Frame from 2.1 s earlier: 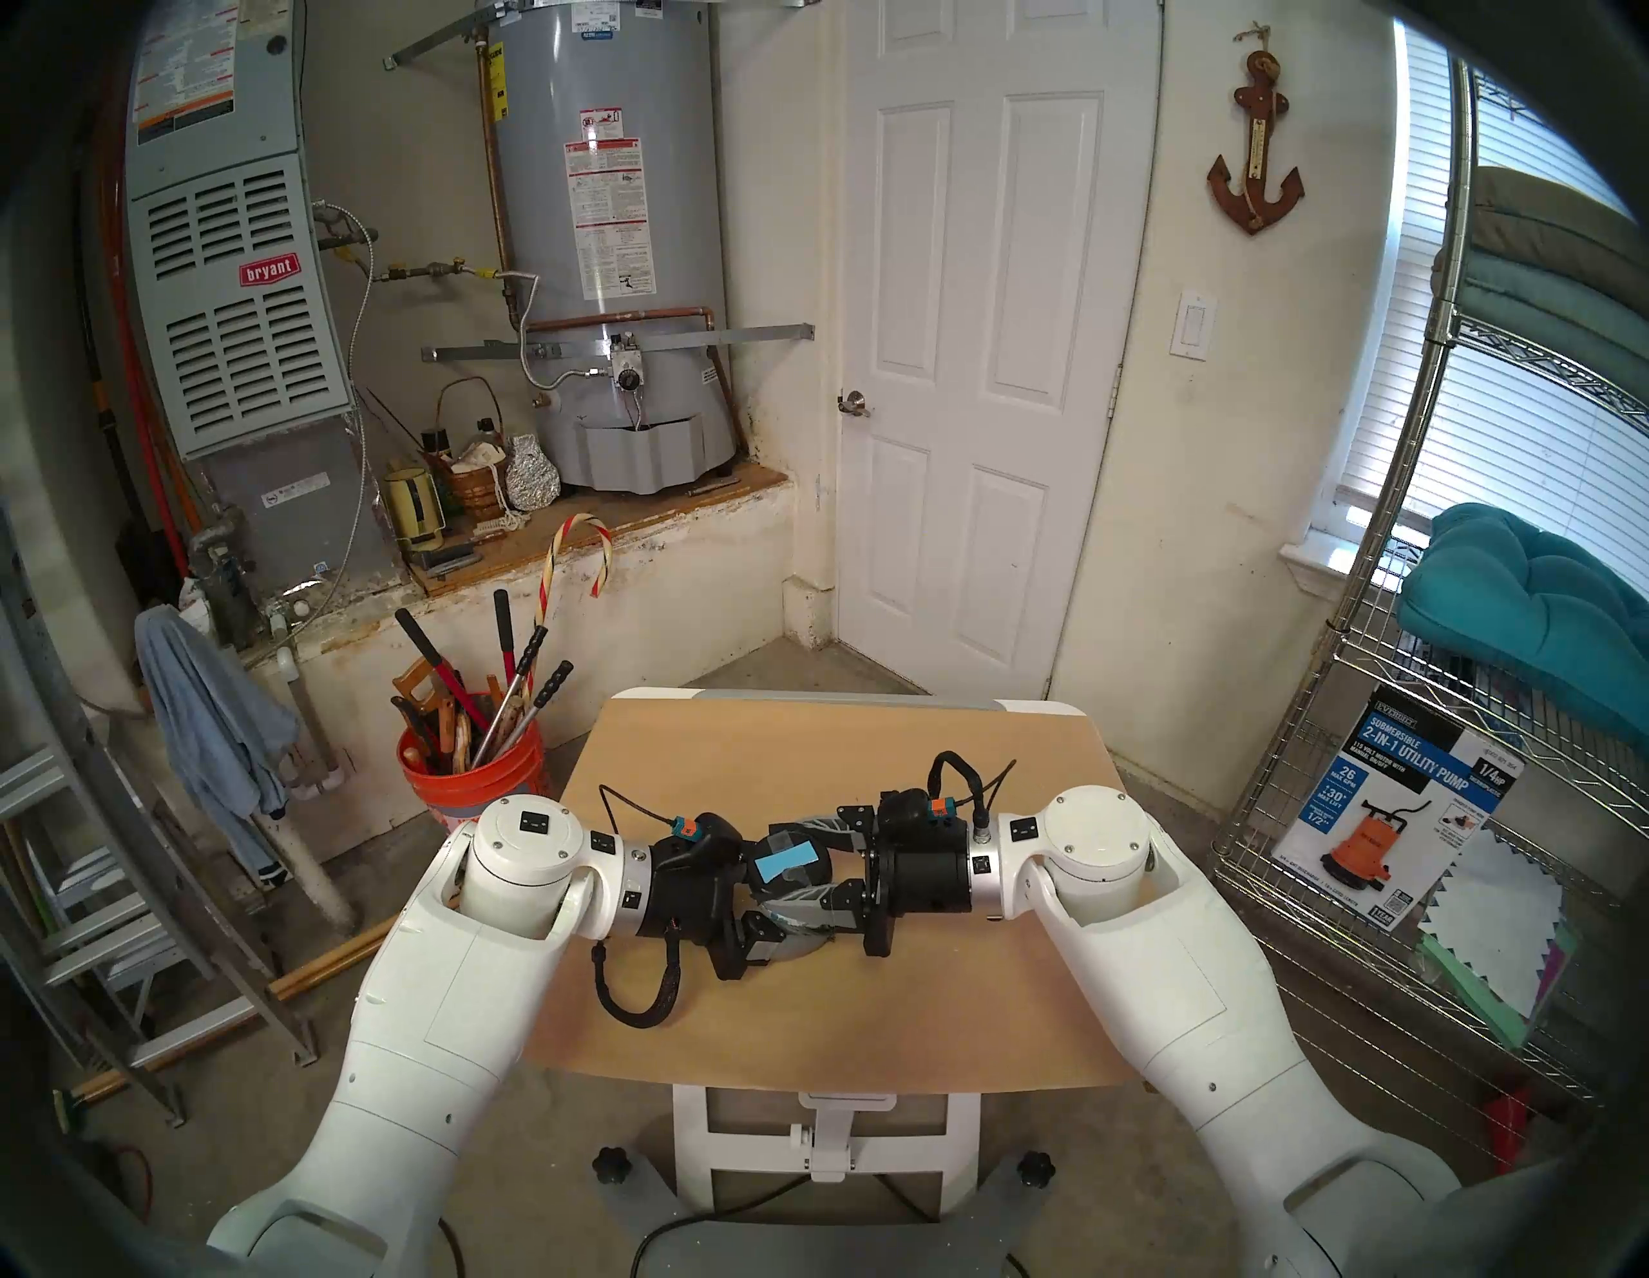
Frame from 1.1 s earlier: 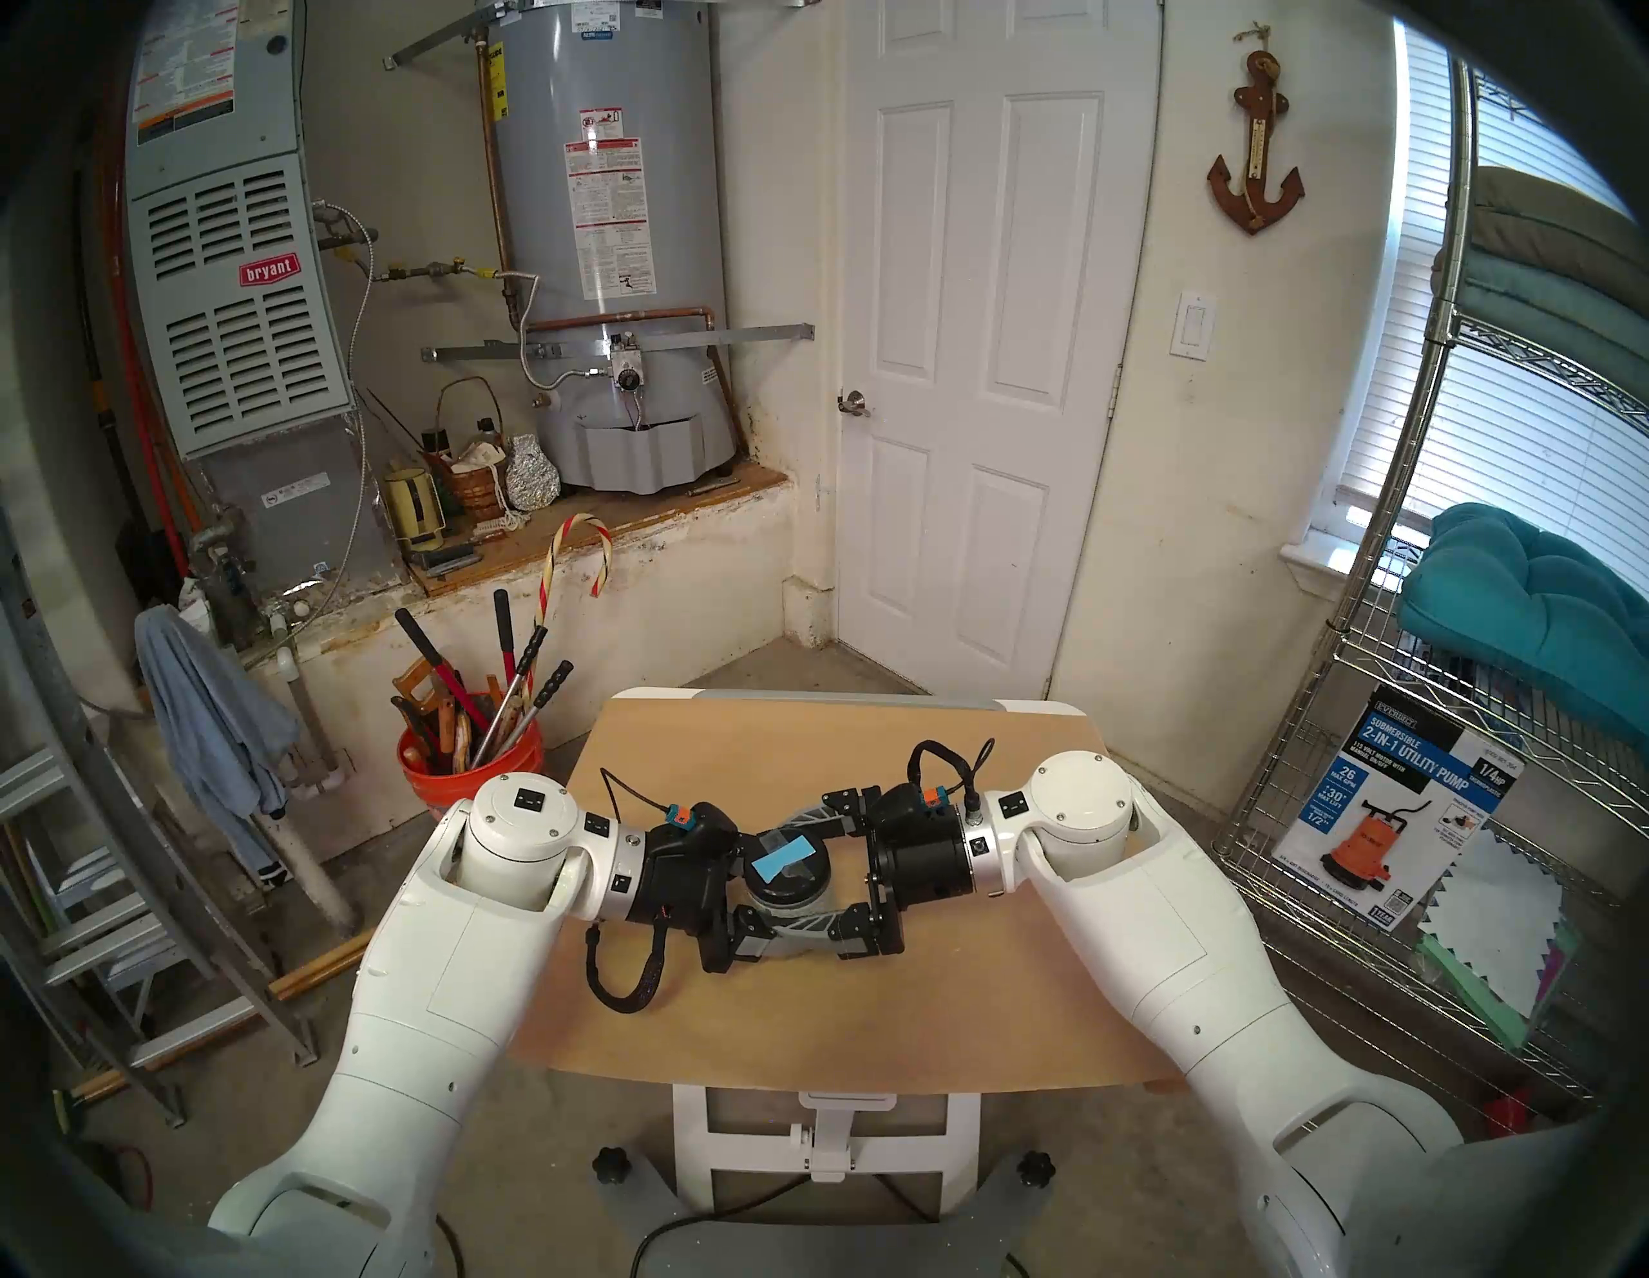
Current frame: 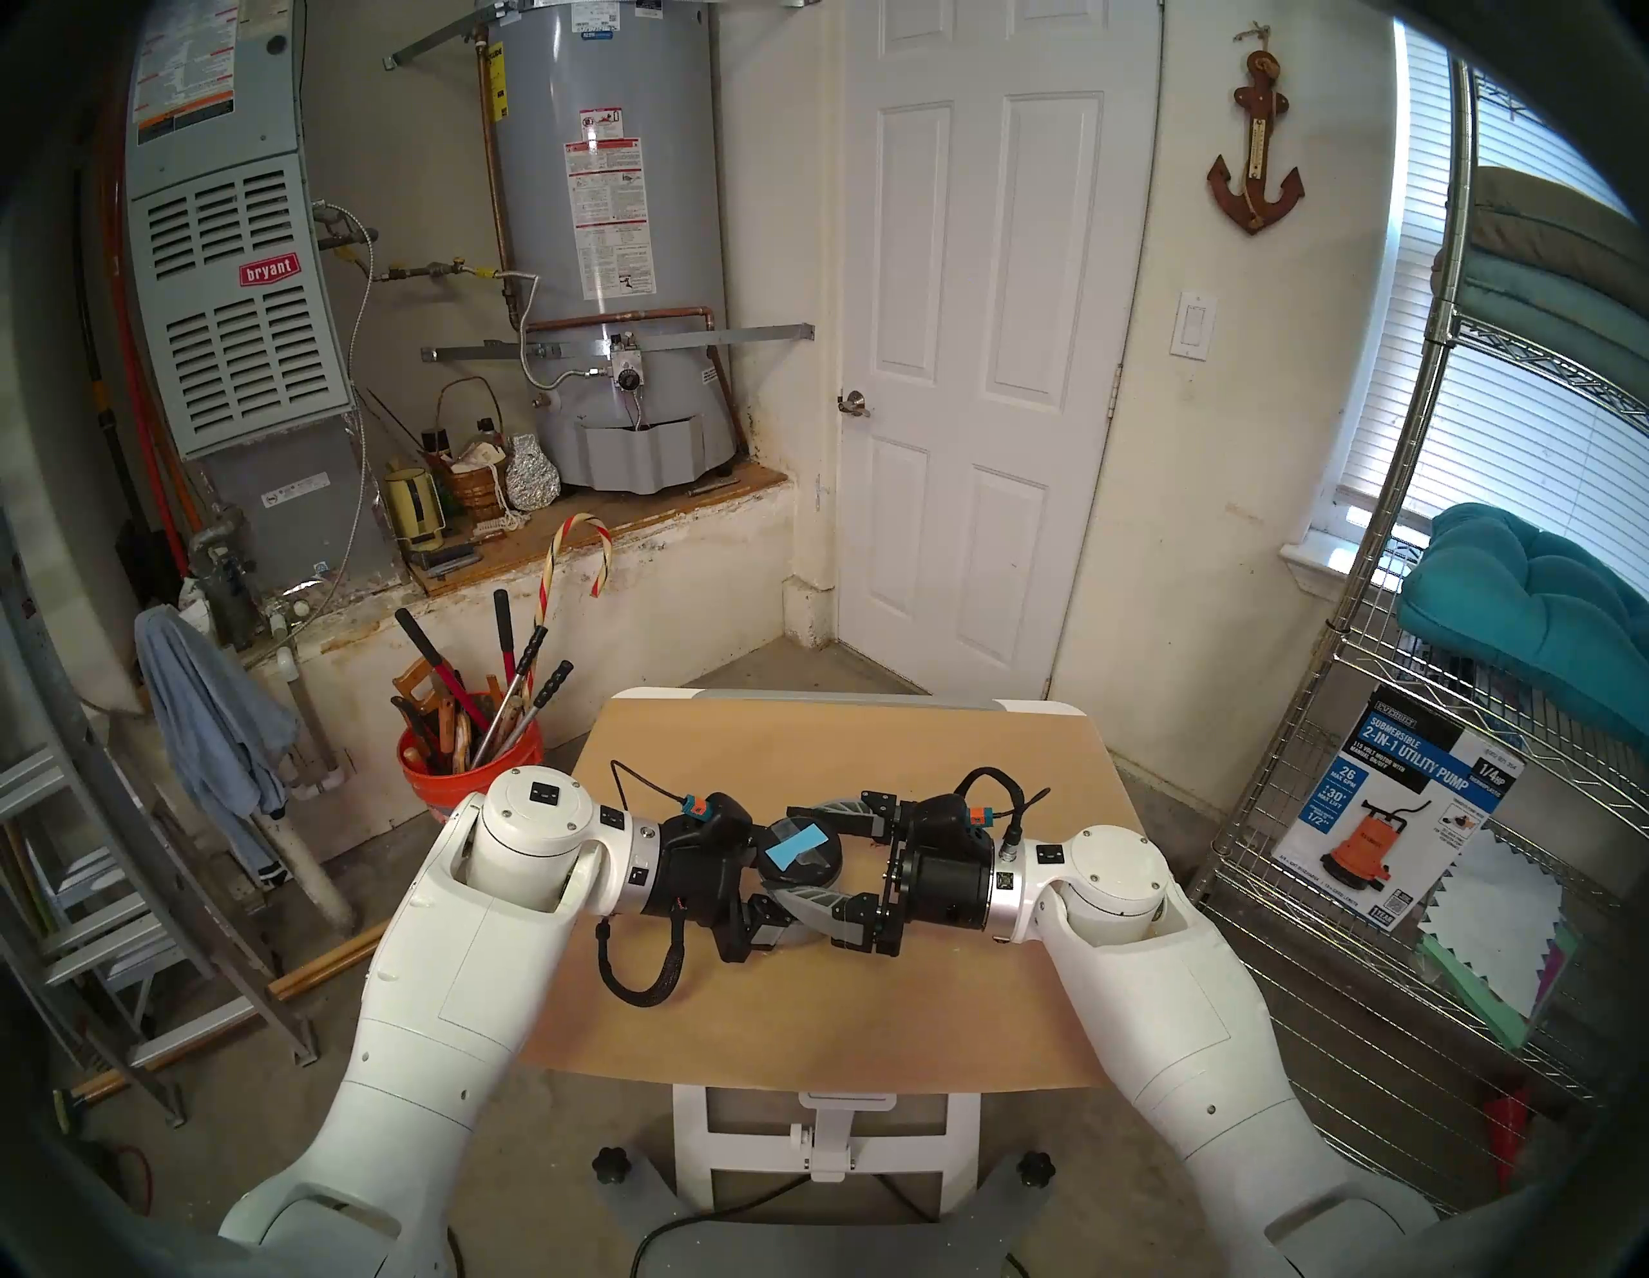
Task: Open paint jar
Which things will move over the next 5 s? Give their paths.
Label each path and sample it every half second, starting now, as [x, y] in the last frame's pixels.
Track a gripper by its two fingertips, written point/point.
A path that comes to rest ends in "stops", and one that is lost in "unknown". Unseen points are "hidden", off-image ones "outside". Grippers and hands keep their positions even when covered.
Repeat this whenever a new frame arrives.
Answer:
robot's left gripper: [819, 869]/[833, 912] [807, 845]/[830, 886] [807, 840]/[838, 875] [819, 849]/[850, 884] stops
robot's right gripper: [792, 819]/[771, 886] [832, 766]/[799, 822] [831, 783]/[789, 840] [830, 785]/[786, 841] [831, 782]/[785, 837] [837, 784]/[791, 838] [859, 771]/[813, 823] [868, 760]/[822, 810] stops

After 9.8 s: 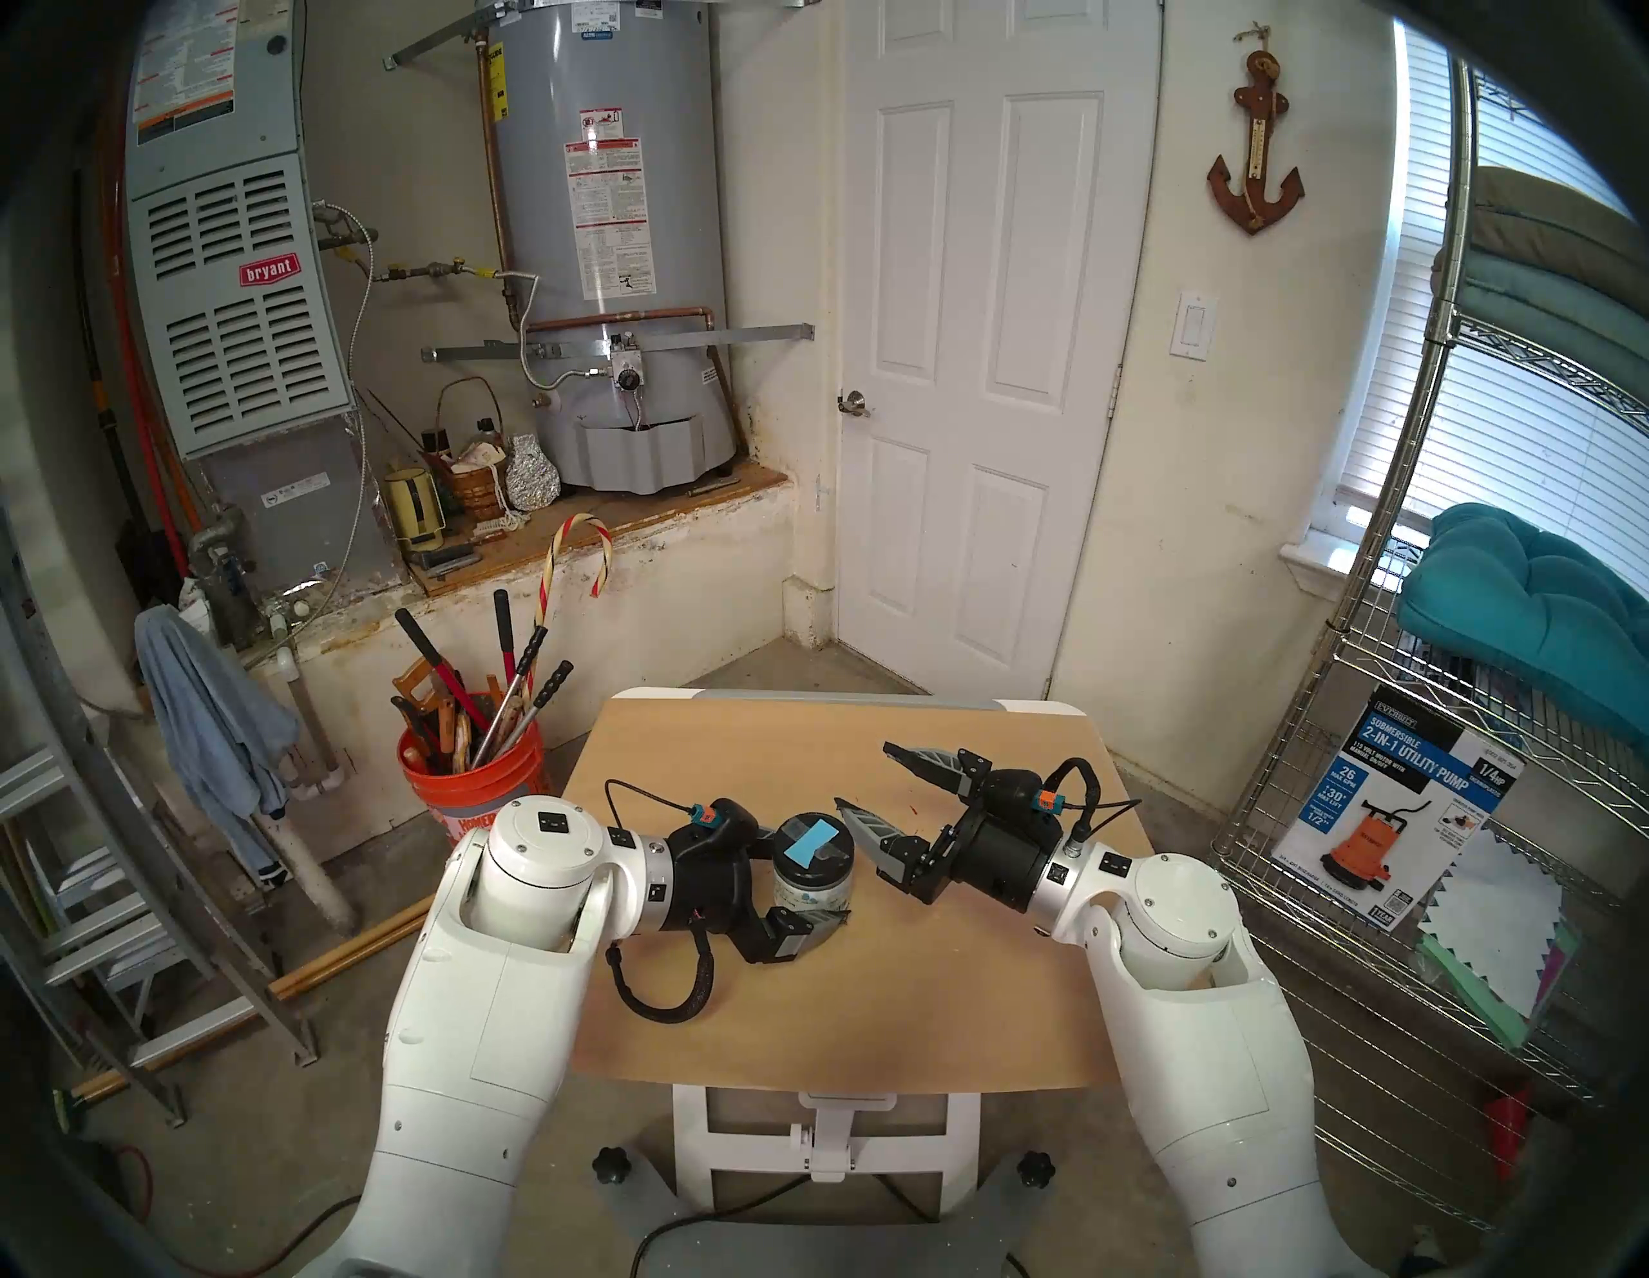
robot's right gripper: [887, 753]/[839, 803] [887, 749]/[840, 800] [888, 748]/[841, 800] [891, 747]/[843, 797] [890, 747]/[841, 797] [888, 749]/[840, 799] [887, 749]/[840, 800] [883, 755]/[837, 807] [857, 782]/[814, 840] [840, 801]/[796, 860] [833, 808]/[789, 867]

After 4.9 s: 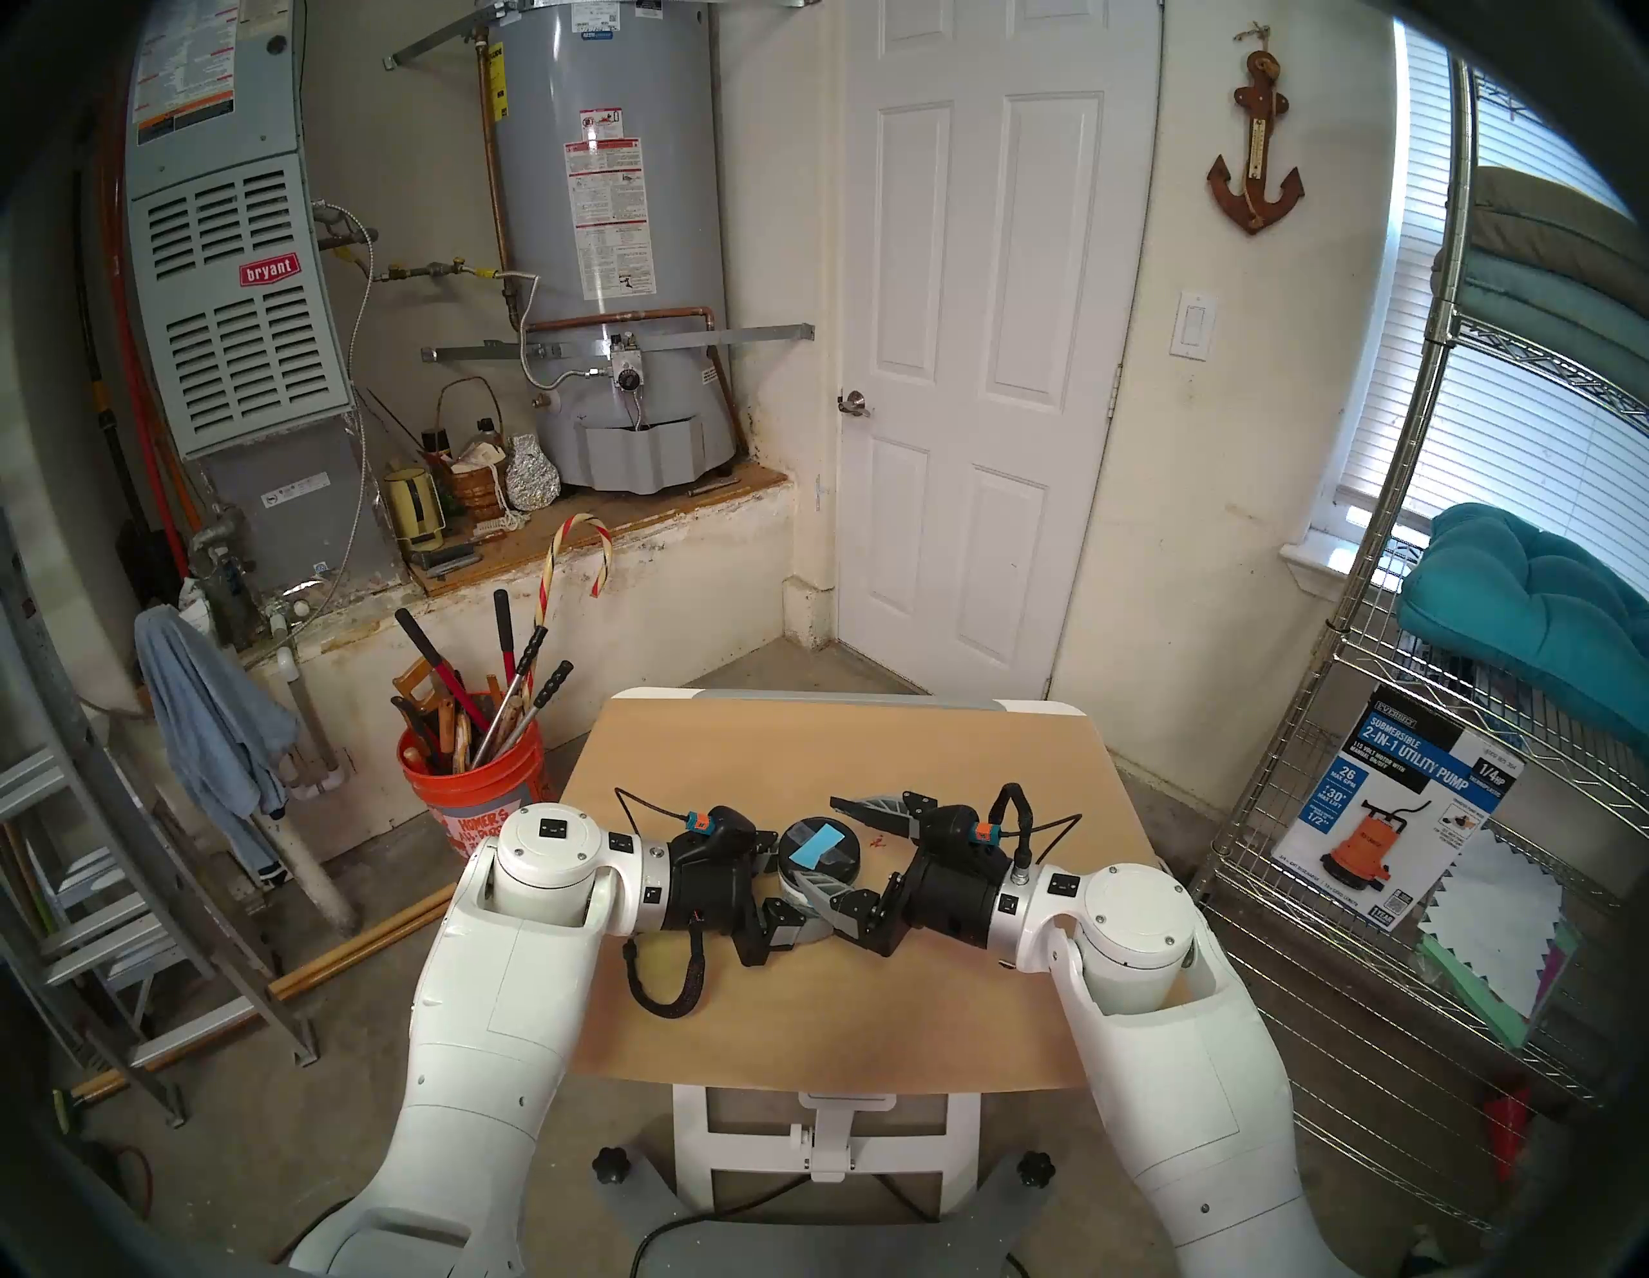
robot's right gripper: [835, 808]/[791, 866] [826, 817]/[782, 878] [823, 820]/[779, 881] [820, 814]/[776, 873] [823, 812]/[779, 871] [811, 821]/[788, 858] [807, 833]/[798, 873] [800, 835]/[797, 876] [795, 835]/[798, 876] [796, 818]/[797, 892] [821, 777]/[796, 843]

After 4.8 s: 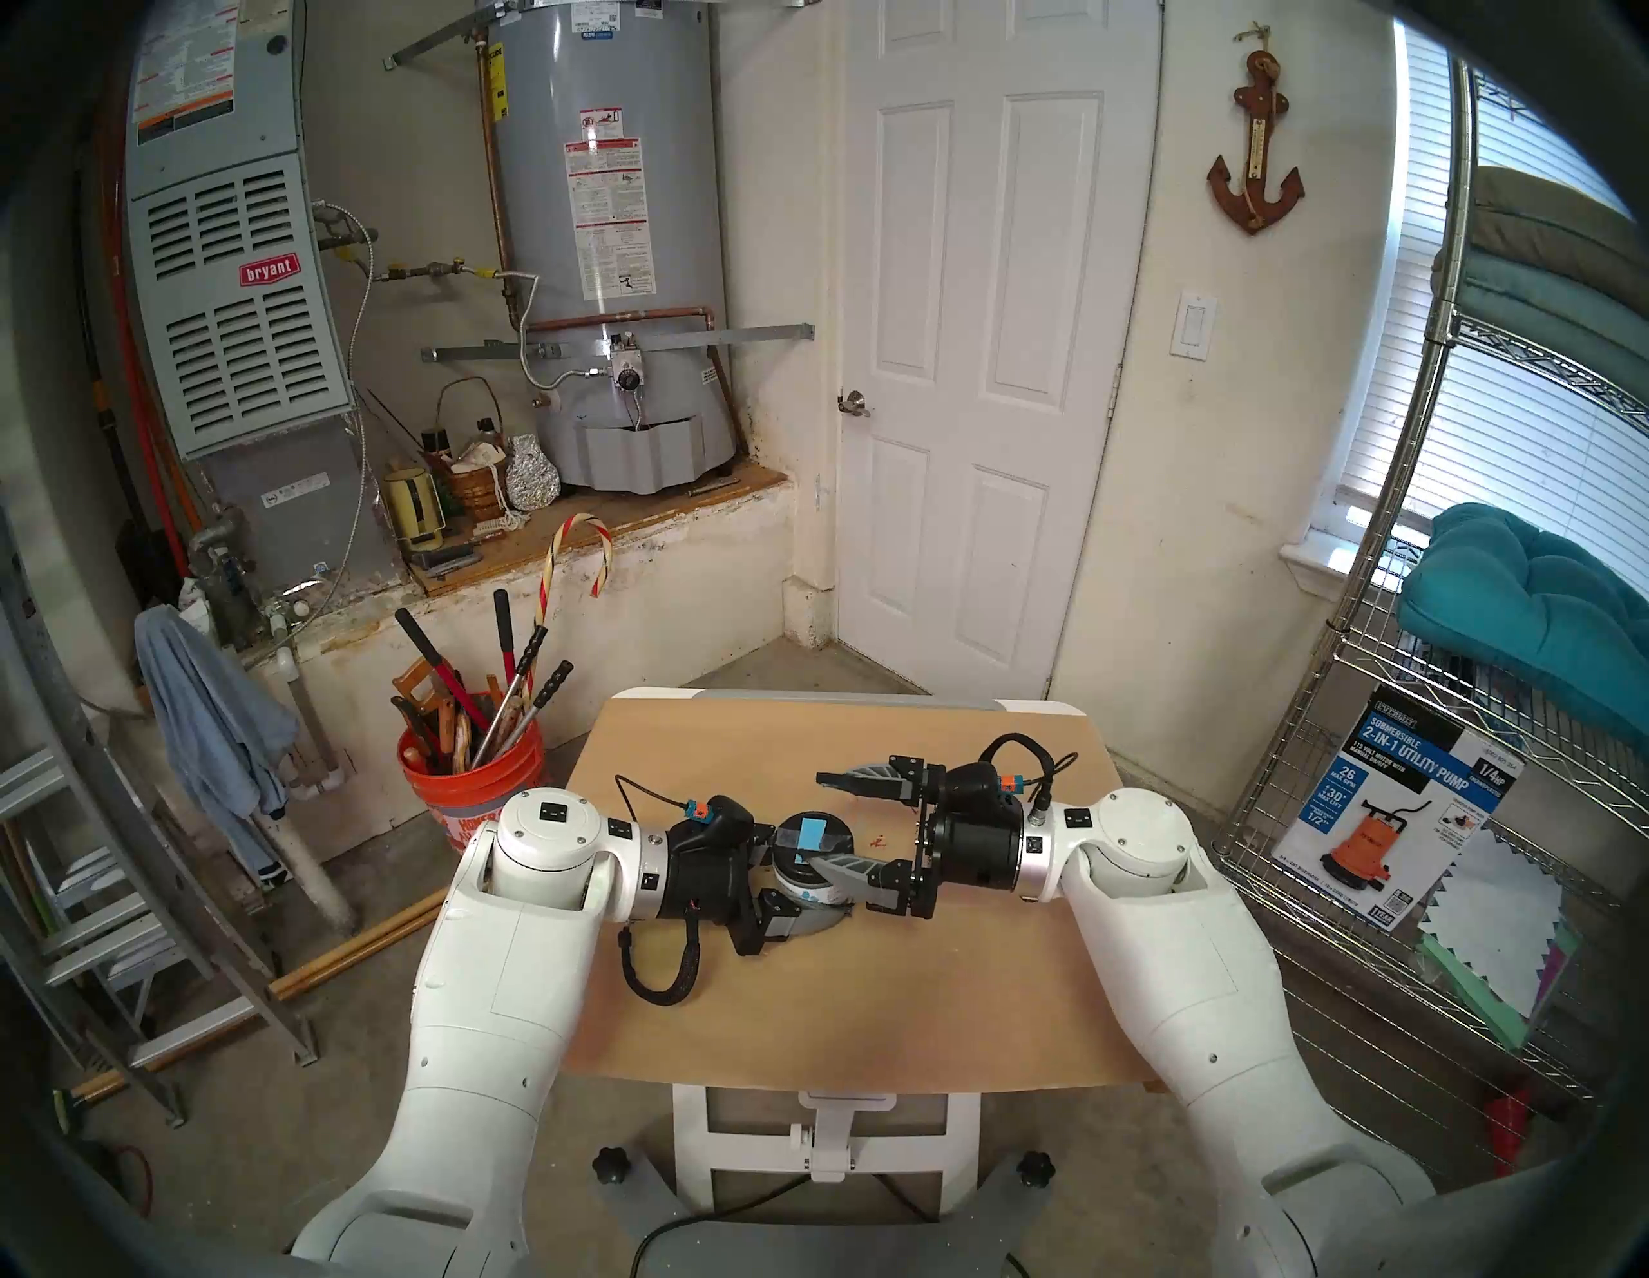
robot's right gripper: [819, 788]/[804, 858] [798, 790]/[764, 854] [817, 786]/[765, 845] [846, 800]/[782, 852] [850, 805]/[779, 845] [844, 802]/[772, 836] [842, 807]/[769, 841] [842, 814]/[770, 850] [824, 821]/[779, 845] [811, 818]/[781, 850] [805, 817]/[786, 853]

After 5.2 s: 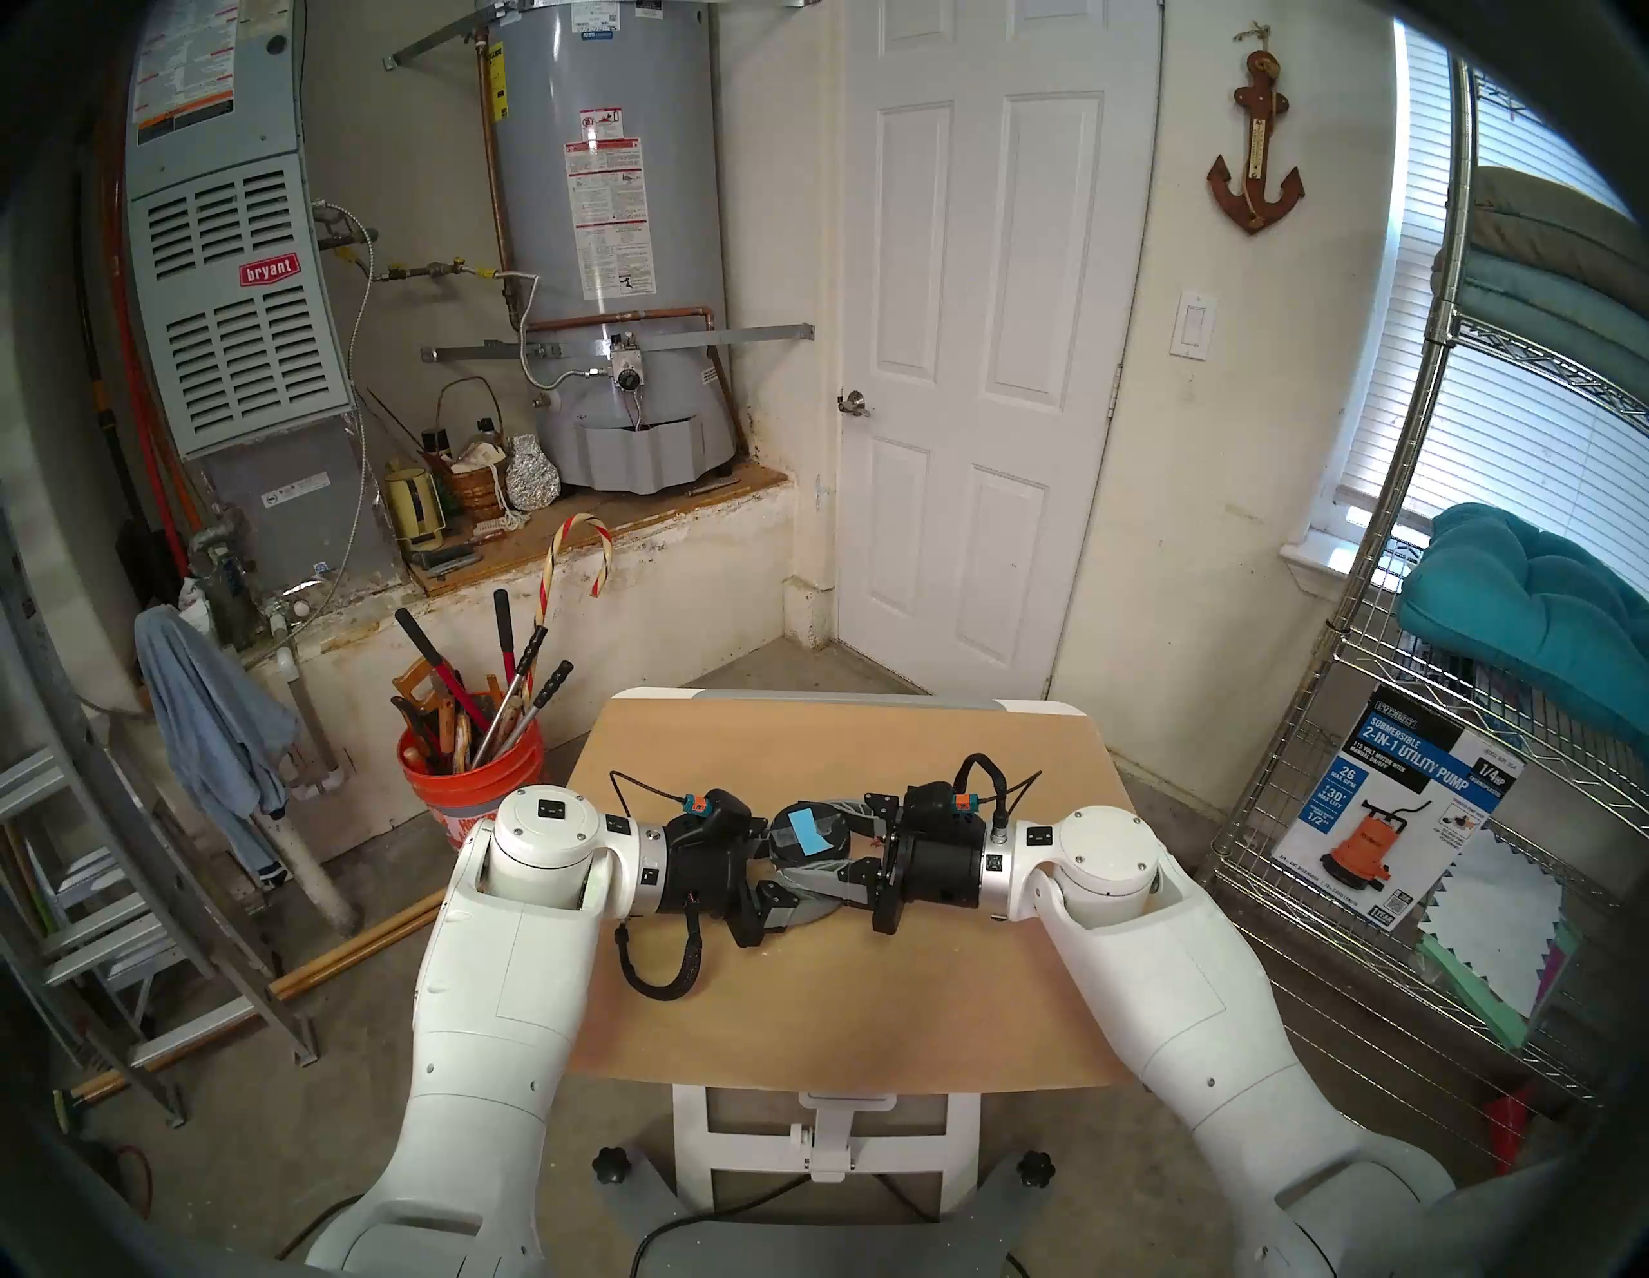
robot's right gripper: [802, 819]/[787, 855] [793, 822]/[786, 861] [791, 832]/[794, 872] [777, 824]/[782, 861] [775, 816]/[785, 882] [790, 790]/[799, 858] [793, 760]/[784, 827] [794, 773]/[774, 841] [792, 784]/[759, 849] [811, 785]/[765, 846] [841, 790]/[781, 838]

